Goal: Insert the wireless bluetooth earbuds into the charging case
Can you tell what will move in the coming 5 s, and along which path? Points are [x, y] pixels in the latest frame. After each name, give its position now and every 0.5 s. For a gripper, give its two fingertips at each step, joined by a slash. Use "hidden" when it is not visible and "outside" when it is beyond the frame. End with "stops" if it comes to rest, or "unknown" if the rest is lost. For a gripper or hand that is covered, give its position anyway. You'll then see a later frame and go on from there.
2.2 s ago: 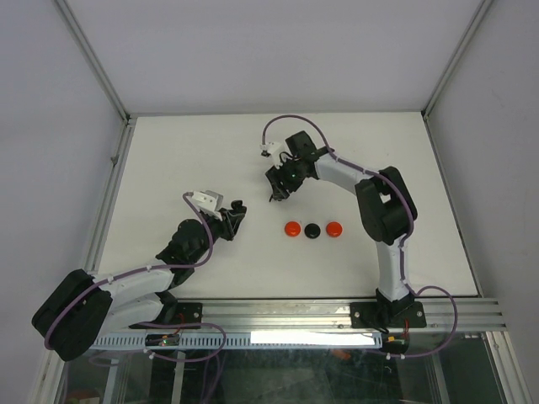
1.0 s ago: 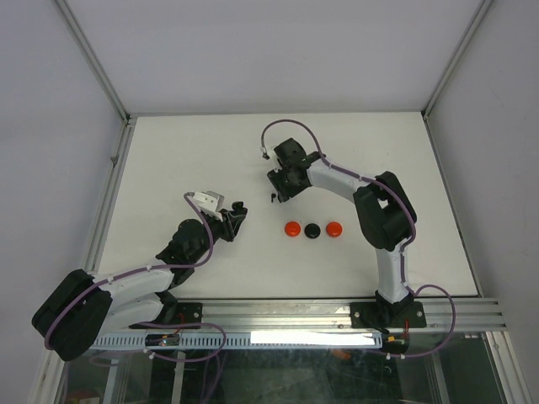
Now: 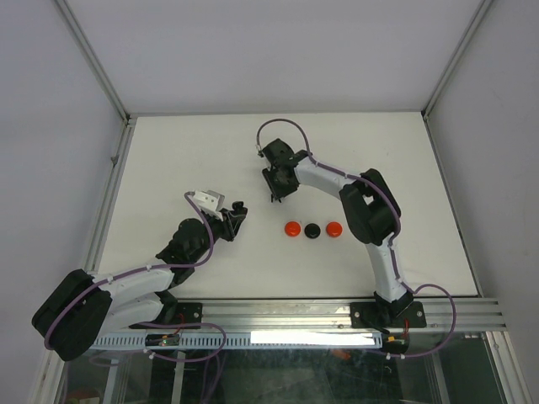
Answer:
black charging case: [238, 207] [238, 207] [239, 207] [243, 207] [249, 207] [254, 210] stops
black earbud: [279, 199] [280, 200] [284, 203] [290, 207] hidden [269, 199] [263, 205] hidden hidden hidden hidden
robot's left gripper: [238, 212]/[243, 214] [238, 213]/[244, 215] [239, 213]/[244, 215] [241, 211]/[246, 214] [248, 209]/[252, 214] [255, 212]/[258, 219] [258, 214]/[261, 220] [258, 214]/[261, 220] [258, 214]/[260, 220] [255, 209]/[258, 215] [255, 209]/[258, 215]
robot's right gripper: [277, 198]/[283, 195] [278, 196]/[283, 194] [283, 200]/[286, 198] [286, 193]/[289, 192] [279, 185]/[282, 184] [268, 196]/[269, 194] [258, 205]/[259, 202] [253, 210]/[254, 206] stops

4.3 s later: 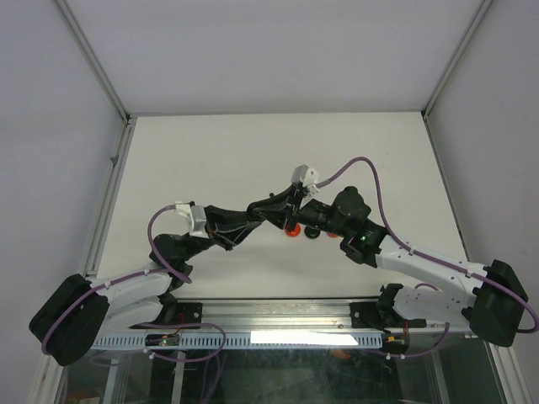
robot's right gripper: [253, 207]/[255, 204] [255, 209]/[256, 205] [252, 209]/[257, 197] [252, 216]/[258, 205] [253, 218]/[259, 208] [258, 213]/[264, 204] [254, 218]/[260, 209] [255, 220]/[260, 211] [253, 227]/[257, 218] [257, 216]/[264, 206] [254, 222]/[259, 213]

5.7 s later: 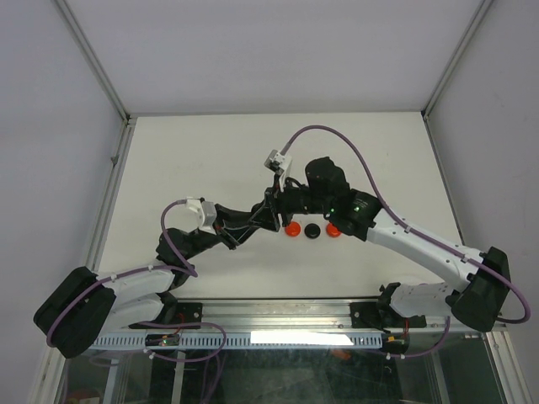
black charging case: [259, 212] [261, 214] [260, 214] [245, 204] [236, 203] [234, 203] [235, 205] [234, 204] [236, 202] [243, 203] [246, 204]
robot's left gripper: [261, 215]/[263, 220] [261, 216]/[264, 222] [261, 216]/[264, 221] [243, 207]/[247, 210] [235, 206]/[240, 209] [234, 207]/[239, 209] [234, 210]/[239, 212] [233, 208]/[238, 211] [235, 205]/[240, 209] [243, 206]/[247, 211] [248, 206]/[251, 212]
robot's right gripper: [248, 222]/[254, 212] [261, 207]/[270, 194] [256, 214]/[263, 200] [261, 193]/[275, 184] [269, 194]/[281, 188] [266, 197]/[274, 192] [267, 198]/[272, 195] [273, 202]/[275, 200] [269, 191]/[272, 189] [269, 186]/[272, 184] [251, 198]/[254, 195]

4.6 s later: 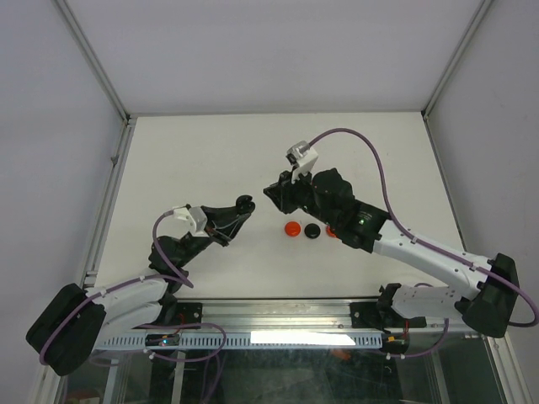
robot's right gripper: [266, 189]/[269, 187] [249, 197]/[252, 194] [246, 196]/[249, 194] [243, 198]/[246, 195] [243, 198]/[246, 195] [242, 198]/[245, 196] [242, 198]/[245, 196] [248, 193]/[252, 192] [243, 195]/[246, 193] [246, 200]/[257, 194] [261, 185]/[280, 173]

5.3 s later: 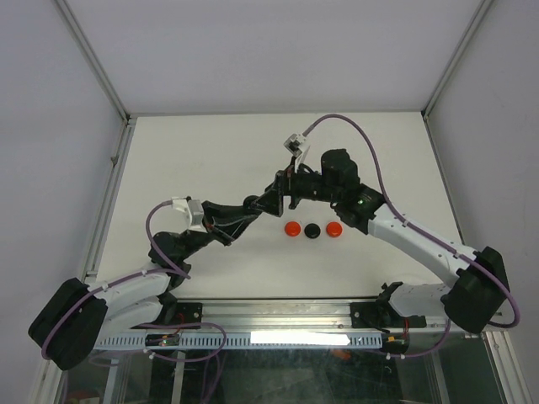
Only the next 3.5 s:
black charging case: [252, 205] [257, 208] [261, 210] [266, 217] [274, 225] stops
robot's left gripper: [253, 207]/[256, 213] [257, 207]/[260, 212] [259, 211]/[261, 215] [265, 218]/[268, 219] [271, 228]/[276, 227] [264, 226]/[282, 222] [224, 210]/[249, 204] [168, 191]/[197, 187]
robot's right gripper: [252, 204]/[265, 190] [254, 208]/[258, 195] [262, 201]/[268, 187] [291, 194]/[312, 186] [307, 194]/[331, 187] [313, 192]/[338, 186] [330, 195]/[361, 194] [355, 192]/[388, 195]

